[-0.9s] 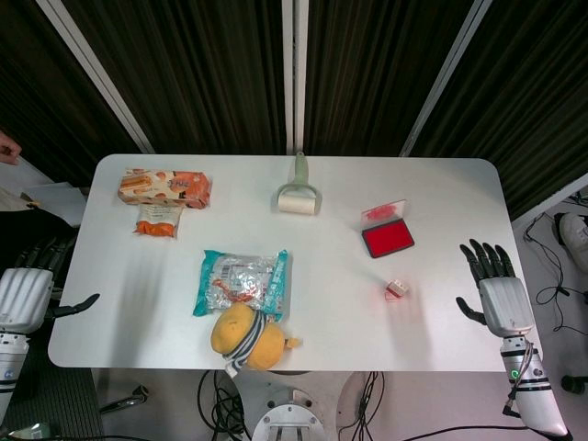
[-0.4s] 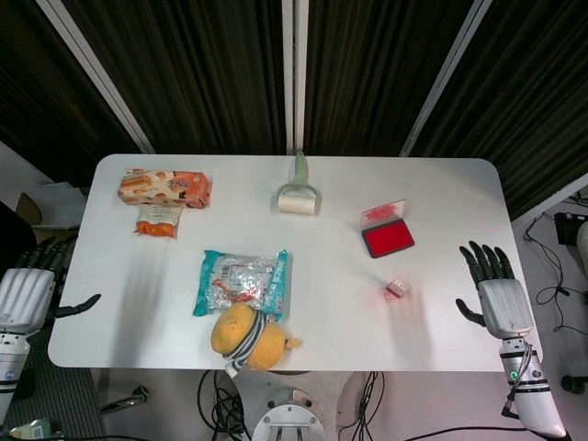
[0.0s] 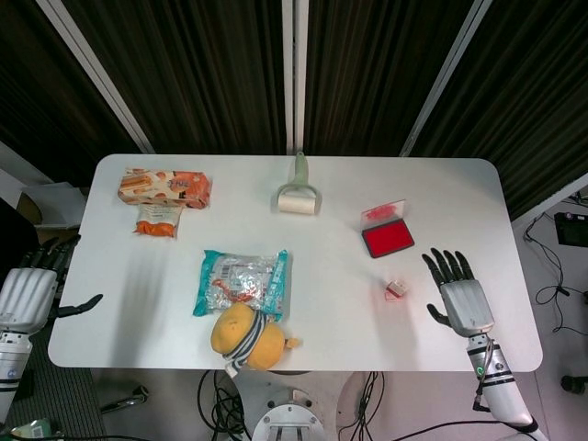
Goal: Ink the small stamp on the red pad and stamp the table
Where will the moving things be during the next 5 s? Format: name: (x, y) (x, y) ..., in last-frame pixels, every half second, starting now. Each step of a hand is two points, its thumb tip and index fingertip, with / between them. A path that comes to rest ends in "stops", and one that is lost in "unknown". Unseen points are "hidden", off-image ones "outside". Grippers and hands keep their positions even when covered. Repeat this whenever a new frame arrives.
left robot hand: (102, 295)/(80, 236) (98, 297)/(75, 238) (96, 298)/(73, 240) (95, 298)/(72, 240) (94, 299)/(70, 241) (94, 299)/(69, 242) (95, 299)/(71, 243) (95, 299)/(72, 243) (91, 300)/(69, 243) stops
right robot hand: (428, 305)/(423, 255) (404, 299)/(395, 252) (395, 296)/(385, 251) (400, 293)/(390, 248) (404, 291)/(392, 245) (408, 292)/(398, 246) (413, 296)/(403, 261) (408, 295)/(400, 267) (401, 293)/(396, 275) stops

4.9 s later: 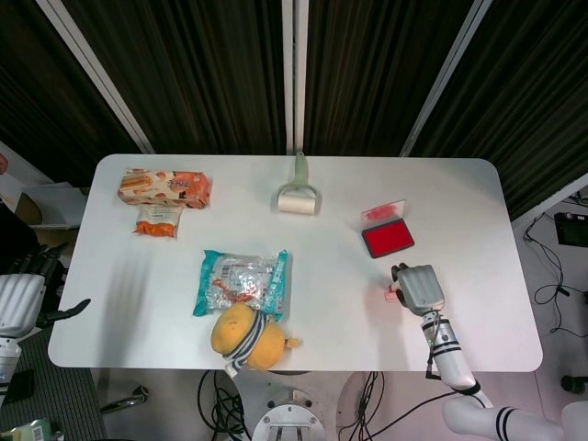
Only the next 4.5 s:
small stamp: (399, 287) (399, 284) (399, 273) (397, 242) (394, 240) (391, 238) (395, 258) (400, 283) (397, 288) (394, 288)
right robot hand: (398, 290)/(395, 279) (398, 287)/(396, 277) (397, 277)/(395, 267) (393, 248)/(391, 236) (390, 246)/(388, 235) (387, 243)/(385, 232) (392, 263)/(389, 252) (398, 287)/(394, 277) (397, 292)/(391, 279) (400, 295)/(385, 263)

